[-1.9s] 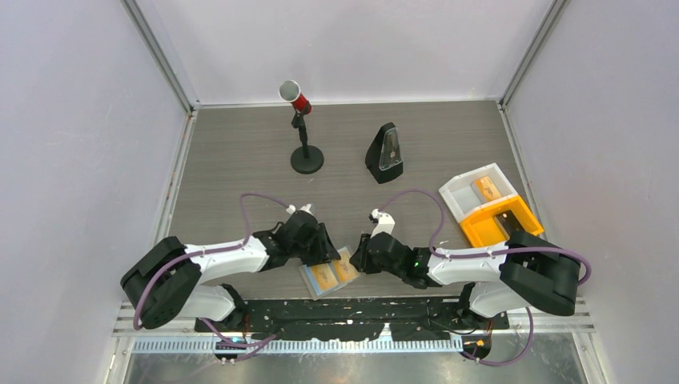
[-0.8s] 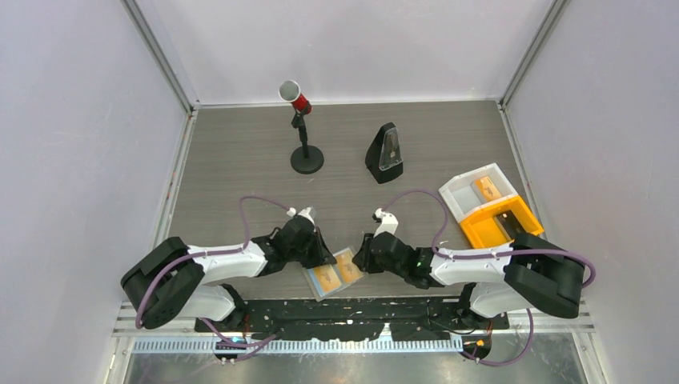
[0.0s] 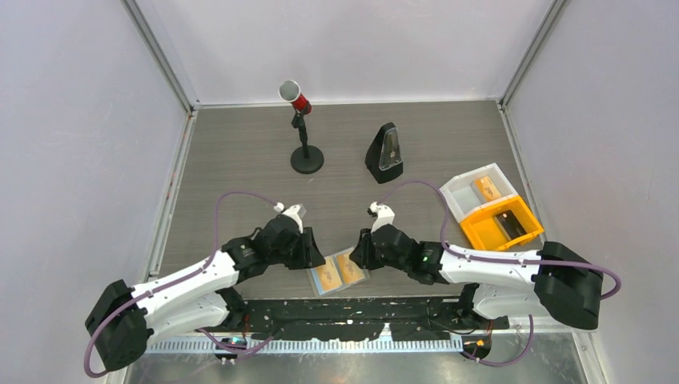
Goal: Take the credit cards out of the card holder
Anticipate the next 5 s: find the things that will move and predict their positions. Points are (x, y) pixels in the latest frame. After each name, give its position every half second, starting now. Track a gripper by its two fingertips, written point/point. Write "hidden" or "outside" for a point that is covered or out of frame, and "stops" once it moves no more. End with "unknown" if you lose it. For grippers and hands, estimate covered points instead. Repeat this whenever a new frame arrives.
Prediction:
robot's left gripper: (315, 261)/(324, 260) (309, 277)/(319, 275) (312, 265)/(318, 264) (324, 262)/(333, 261) (340, 261)/(349, 260) (344, 261)/(353, 260) (345, 263)/(353, 262) (345, 264)/(352, 262) (347, 264)/(352, 263) (349, 264)/(350, 264) (343, 262)/(343, 262)
robot's right gripper: (351, 256)/(356, 255) (347, 260)/(353, 259) (356, 263)/(362, 261) (359, 259)/(365, 258) (364, 264)/(368, 263) stops

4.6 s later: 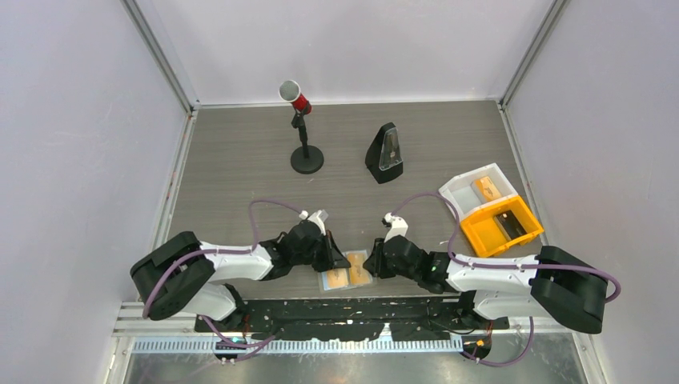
orange credit card: (358, 268) (351, 262) (345, 255) (343, 249) (350, 247) (350, 261) (348, 277) (345, 258) (348, 246) (357, 232) (382, 216)
robot's left gripper: (349, 263)/(349, 263) (339, 260)/(340, 260) (326, 254)/(327, 254) (335, 244)/(335, 244) (335, 243)/(336, 243) (332, 244)/(340, 248) (344, 261)/(345, 262) (342, 245)/(342, 245) (340, 230)/(340, 230) (338, 228)/(338, 228) (319, 233)/(339, 233)
robot's right gripper: (364, 265)/(368, 264) (365, 264)/(369, 264) (359, 254)/(366, 252) (345, 252)/(358, 245) (349, 251)/(350, 251) (354, 265)/(354, 264) (351, 280)/(351, 278) (352, 260)/(361, 249) (361, 243)/(366, 241) (362, 239)/(363, 239) (399, 204)/(399, 204)

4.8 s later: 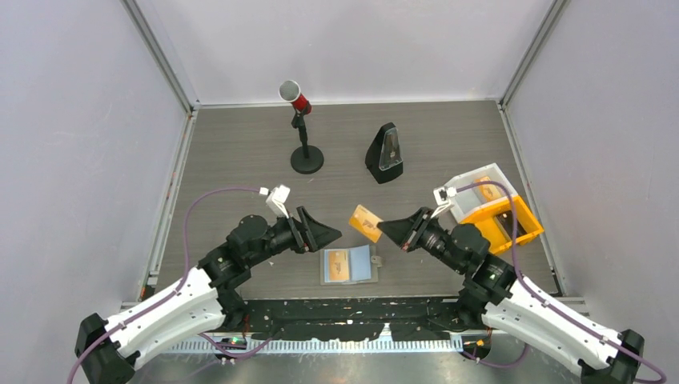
orange credit card: (366, 223) (409, 206) (452, 190) (482, 182) (488, 187) (488, 187) (488, 187) (487, 188) stops
robot's left gripper: (326, 232)/(340, 231) (309, 236)/(332, 240) (296, 243)/(322, 253) (284, 239)/(311, 251) (277, 241)/(305, 254) (272, 236)/(301, 250) (272, 233)/(301, 246) (271, 229)/(301, 242) (268, 230)/(299, 242) (264, 230)/(296, 241) (260, 232)/(291, 243)
robot's right gripper: (379, 223)/(380, 223) (415, 181)/(416, 181) (465, 171)/(465, 172) (488, 176)/(489, 177) (497, 183)/(497, 183) (495, 180)/(496, 181) (501, 177)/(503, 179) (506, 175)/(509, 179) (509, 169)/(515, 176) (479, 167)/(485, 171) (472, 190)/(474, 192)

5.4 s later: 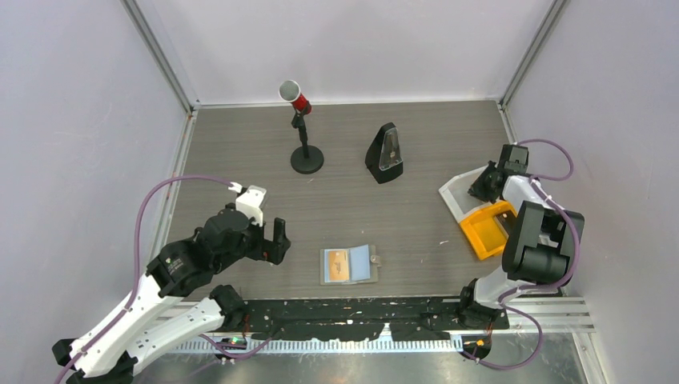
robot's left gripper: (258, 231)/(290, 242) (258, 230)/(290, 241) (259, 230)/(291, 240) (286, 244)/(313, 251) (318, 255)/(330, 257) (326, 259)/(327, 259) stops
robot's right gripper: (470, 192)/(472, 194) (473, 193)/(476, 195) (479, 185)/(481, 187) (445, 171)/(450, 173) (387, 220)/(392, 220) (346, 259)/(352, 258) (345, 261)/(351, 260) (343, 264)/(350, 263) (346, 263)/(352, 262) stops

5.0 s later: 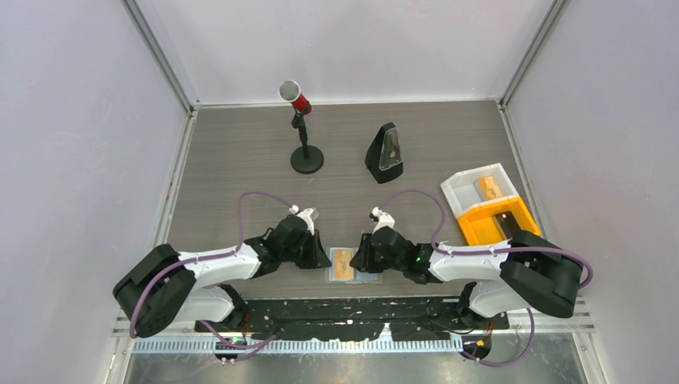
orange credit card: (344, 265) (349, 263) (357, 262) (360, 262) (360, 262) (361, 262) (360, 263) (358, 263) (360, 260) (362, 258) (371, 242)
robot's left gripper: (329, 262)/(329, 262) (330, 262)/(331, 262) (330, 262)/(331, 262) (328, 258)/(334, 258) (339, 258)/(343, 258) (344, 261)/(346, 261) (345, 261)/(346, 261) (345, 262)/(346, 261) (344, 262)/(346, 262) (342, 264)/(344, 263) (334, 244)/(345, 246)
robot's right gripper: (351, 262)/(356, 262) (353, 261)/(355, 261) (366, 252)/(366, 253) (373, 251)/(374, 251) (367, 257)/(375, 256) (363, 259)/(370, 258) (363, 259)/(369, 259) (362, 262)/(367, 263) (362, 256)/(365, 257) (366, 256)/(367, 256) (376, 239)/(377, 239)

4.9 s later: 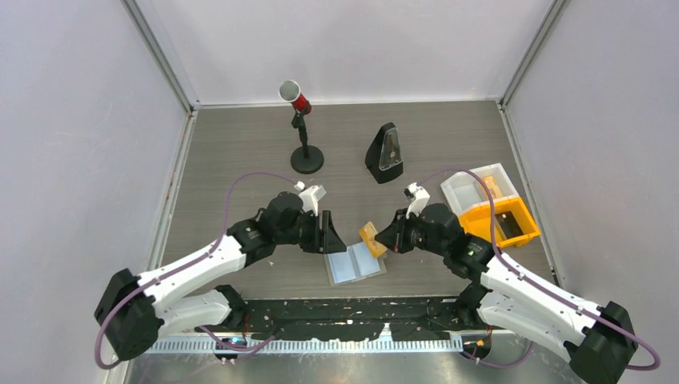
orange credit card: (372, 240) (364, 258) (357, 267) (356, 257) (356, 243) (369, 229) (422, 191) (475, 175) (487, 183) (492, 185) (492, 185)
robot's left gripper: (335, 246)/(345, 248) (326, 249)/(339, 254) (340, 258)/(345, 260) (344, 256)/(344, 256) (345, 243)/(345, 243) (335, 242)/(346, 243) (313, 238)/(334, 246) (293, 244)/(319, 256) stops
robot's right gripper: (376, 238)/(377, 238) (367, 254)/(367, 254) (358, 263)/(358, 262) (362, 248)/(371, 241) (367, 241)/(371, 241) (371, 229)/(372, 229) (421, 178)/(421, 179) (484, 176)/(485, 177) (500, 184)/(501, 184) stops

